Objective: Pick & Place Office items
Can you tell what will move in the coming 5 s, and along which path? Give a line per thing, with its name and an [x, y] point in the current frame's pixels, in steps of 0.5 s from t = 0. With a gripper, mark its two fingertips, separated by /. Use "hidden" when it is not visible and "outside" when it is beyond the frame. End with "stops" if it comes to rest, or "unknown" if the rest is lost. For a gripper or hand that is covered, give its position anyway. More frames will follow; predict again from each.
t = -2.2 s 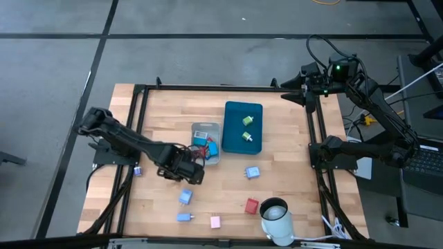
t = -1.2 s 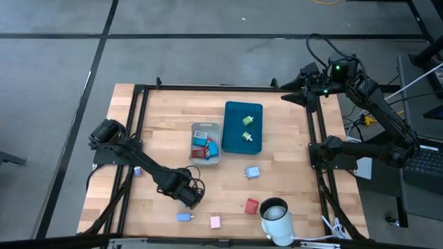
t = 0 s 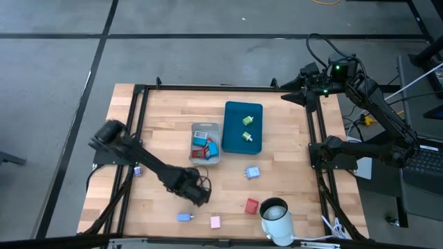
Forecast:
blue charger plug: hidden [206, 160] [218, 125] [231, 112] [244, 99] [242, 103] [241, 106] [244, 115] [249, 125] [251, 131] [251, 131]
robot's left gripper: [191, 195]/[199, 197] [205, 156]/[211, 160] [222, 122]/[229, 127] [244, 104]/[249, 110] [245, 98]/[249, 103] [244, 96]/[246, 101] [242, 107]/[245, 113] [244, 112]/[247, 117] [243, 111]/[249, 120] [241, 127]/[243, 140] [243, 139]/[246, 151]
robot's right gripper: [280, 97]/[280, 88] [280, 97]/[280, 88] [277, 97]/[276, 88] [277, 93]/[276, 83] [296, 92]/[295, 81] [319, 74]/[325, 69] [294, 89]/[298, 80] [296, 92]/[298, 82] stops

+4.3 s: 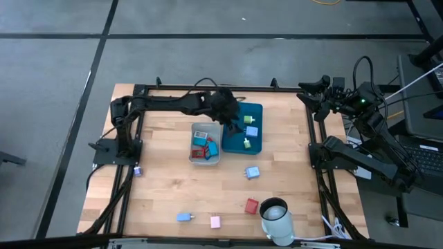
robot's left gripper: [240, 119]/[243, 131] [242, 138]/[245, 150] [245, 128]/[250, 140] [220, 58]/[228, 71] [185, 51]/[196, 65] [192, 63]/[204, 77] [196, 66]/[206, 80] [199, 75]/[207, 90] [198, 80]/[206, 96] stops
robot's right gripper: [296, 94]/[298, 84] [296, 95]/[297, 85] [309, 88]/[305, 78] [281, 110]/[273, 101] [263, 115]/[255, 106] [247, 139]/[245, 128] [249, 170]/[245, 158] [255, 180]/[252, 168] [253, 181]/[250, 169] [252, 180]/[250, 168] [252, 178]/[250, 166]

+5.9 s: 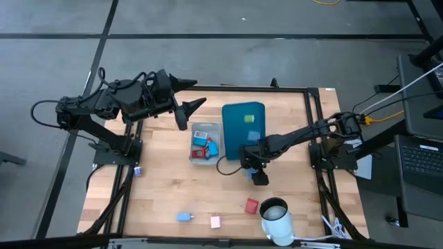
blue charger plug: [253, 136] [253, 149] hidden [253, 150] [253, 150] [253, 150] [254, 150] [255, 151] hidden [255, 152] [255, 152]
blue charger plug: [251, 173] [251, 176] [250, 175] [251, 175] [252, 176] [252, 177] hidden hidden hidden hidden [240, 130]
green charger plug: [249, 119] [239, 153] hidden [238, 151] [238, 151] [238, 152] [239, 154] [240, 156] hidden [240, 156] [240, 156]
robot's left gripper: [198, 82]/[206, 98] [198, 83]/[206, 99] [196, 85]/[204, 101] [194, 85]/[202, 101] [194, 86]/[202, 102] [194, 88]/[202, 104] [194, 89]/[202, 105] [194, 89]/[202, 105] [194, 89]/[202, 105] [194, 89]/[202, 105] [195, 94]/[202, 110]
robot's right gripper: [253, 180]/[251, 169] [253, 181]/[251, 170] [247, 180]/[246, 168] [251, 179]/[250, 167] [252, 183]/[252, 171] [251, 184]/[251, 172] [251, 183]/[252, 174] [248, 185]/[248, 175] [239, 158]/[239, 148] [241, 130]/[243, 120] [239, 130]/[242, 118]

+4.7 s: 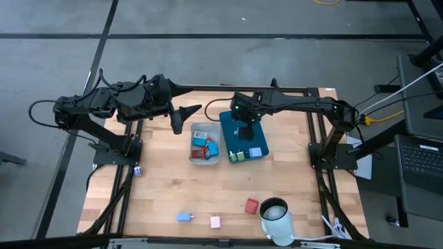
blue charger plug: [184, 217] [184, 217] hidden hidden hidden hidden hidden hidden hidden hidden [243, 141]
robot's left gripper: [194, 89]/[202, 105] [197, 114]/[204, 129] [194, 180]/[198, 195] [180, 205]/[185, 221] [178, 209]/[182, 224] [181, 211]/[185, 226] [182, 215]/[184, 220] [202, 191]/[204, 196] [243, 139]/[245, 143] [239, 136]/[240, 140] [240, 140]/[243, 146]
robot's right gripper: [241, 131]/[244, 118] [237, 132]/[240, 121] [236, 133]/[238, 122] [232, 141]/[234, 129] [232, 145]/[234, 133] [231, 144]/[233, 132] [228, 139]/[230, 127] [245, 100]/[248, 84] [280, 101]/[284, 86] [274, 110]/[278, 98] [275, 108]/[279, 95]

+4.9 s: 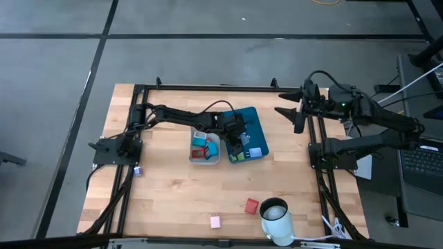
robot's left gripper: [242, 142]/[243, 146] [243, 132]/[248, 143] [224, 162]/[217, 175] [214, 193]/[203, 206] [219, 199]/[216, 215] [219, 208]/[223, 224] [212, 214]/[217, 231] [213, 218]/[218, 234] [213, 215]/[218, 231] [215, 216]/[216, 232] [227, 218]/[221, 234]
robot's right gripper: [275, 108]/[279, 96] [275, 107]/[279, 95] [281, 106]/[284, 93] [281, 105]/[284, 92] [280, 105]/[282, 93] [280, 106]/[282, 94] [280, 113]/[280, 100] [281, 117]/[280, 103] [281, 117]/[280, 103] [279, 117]/[278, 104] [276, 118]/[275, 104]

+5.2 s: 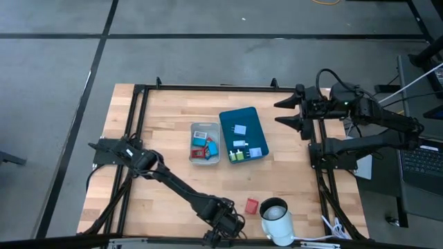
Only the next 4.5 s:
pink charger plug: hidden hidden hidden hidden [237, 234] [251, 210] [254, 183] [255, 147] [252, 136] [254, 136]
red rectangular stamp: [251, 206] [251, 206] [251, 206] [251, 206] [251, 206] [256, 200] [258, 195] stops
robot's left gripper: [227, 220]/[220, 235] [232, 219]/[226, 234] [228, 222]/[220, 236] [233, 228]/[227, 236] [233, 228]/[230, 233] [247, 203]/[245, 209] [250, 176]/[249, 182] [251, 145]/[251, 151] [247, 134]/[249, 140] [244, 130]/[251, 142]

